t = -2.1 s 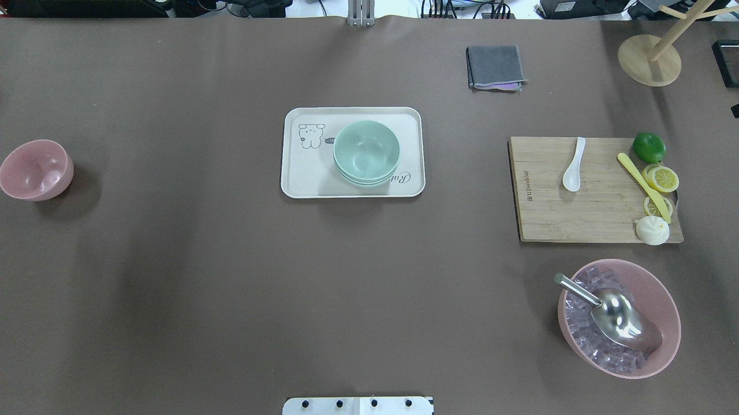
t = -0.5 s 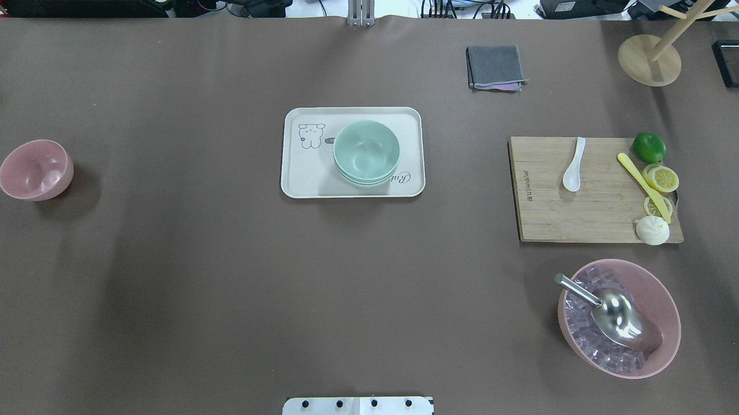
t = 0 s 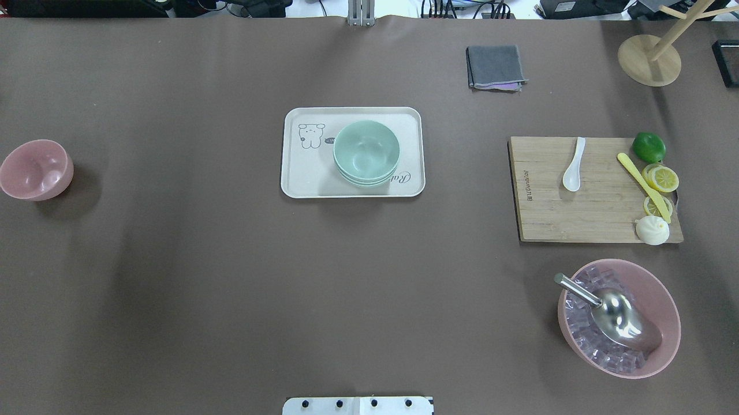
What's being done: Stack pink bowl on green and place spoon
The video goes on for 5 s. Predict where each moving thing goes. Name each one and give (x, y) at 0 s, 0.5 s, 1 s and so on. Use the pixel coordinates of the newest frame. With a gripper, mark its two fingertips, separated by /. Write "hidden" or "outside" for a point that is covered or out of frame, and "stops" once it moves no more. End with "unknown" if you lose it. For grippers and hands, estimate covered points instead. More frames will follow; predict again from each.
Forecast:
small pink bowl: (36, 169) (36, 169) (36, 169) (36, 169) (44, 168) (114, 119) (225, 112) (333, 119) (367, 139) stops
robot's left gripper: outside outside outside/(1, 182) outside/(20, 180) (7, 176)/(20, 176) (75, 125)/(76, 125) (207, 97)/(209, 97) (302, 130)/(304, 129) (330, 144)/(332, 143) stops
robot's right gripper: outside (736, 143)/outside (706, 149)/outside (694, 153)/(734, 147) (684, 151)/(724, 145) (655, 144)/(696, 139) (618, 154)/(658, 152) (585, 159)/(623, 159) (580, 160)/(618, 161) (569, 157)/(606, 161) (562, 157)/(595, 161)

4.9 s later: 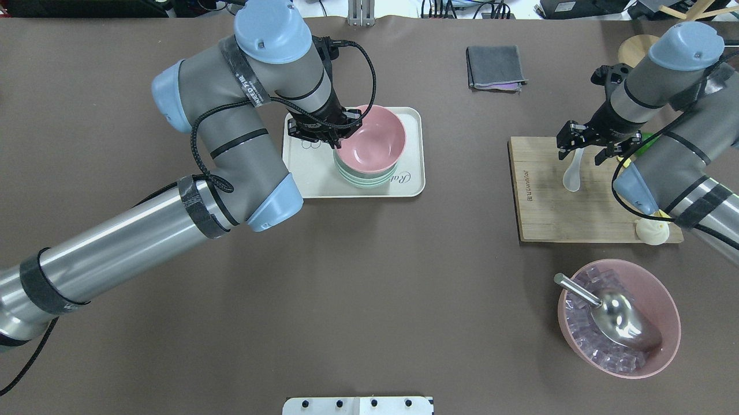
white ceramic spoon: (574, 167) (568, 166) (565, 165) (568, 166) (569, 167) (565, 166) (560, 160) (549, 149) (459, 141) (396, 147) (378, 143)
robot's left gripper: (335, 142)/(337, 142) (328, 141)/(349, 139) (314, 133)/(360, 127) (304, 127)/(350, 120) (299, 126)/(345, 119) (297, 127)/(342, 120) (289, 131)/(334, 124) (270, 129)/(316, 121) (175, 124)/(221, 121) (108, 114)/(153, 116) (102, 110)/(147, 113)
robot's right gripper: (562, 156)/(596, 161) (562, 160)/(584, 164) (558, 149)/(564, 150) (562, 147)/(563, 147) (560, 146)/(583, 151) (559, 155)/(581, 159) (565, 160)/(572, 161) (548, 141)/(556, 143) (460, 126)/(468, 129) (386, 135)/(394, 139) (384, 129)/(392, 133)

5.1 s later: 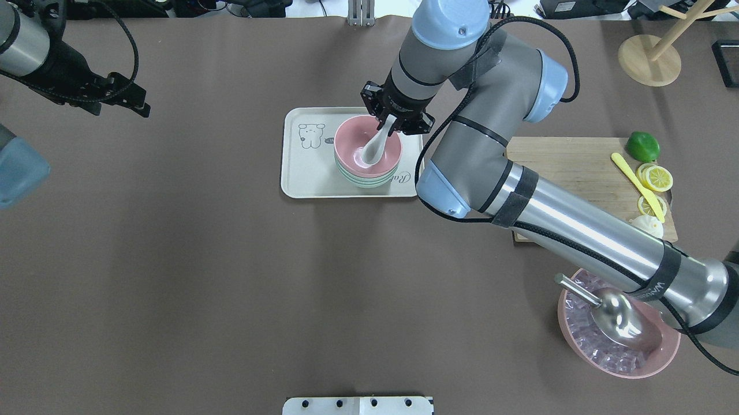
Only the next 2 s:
robot's left gripper: (101, 109)/(147, 112) (90, 99)/(137, 101) outside/(40, 77) outside outside
robot's right gripper: (383, 127)/(390, 131) (390, 92)/(420, 109) (553, 41)/(594, 61) (709, 86)/outside outside

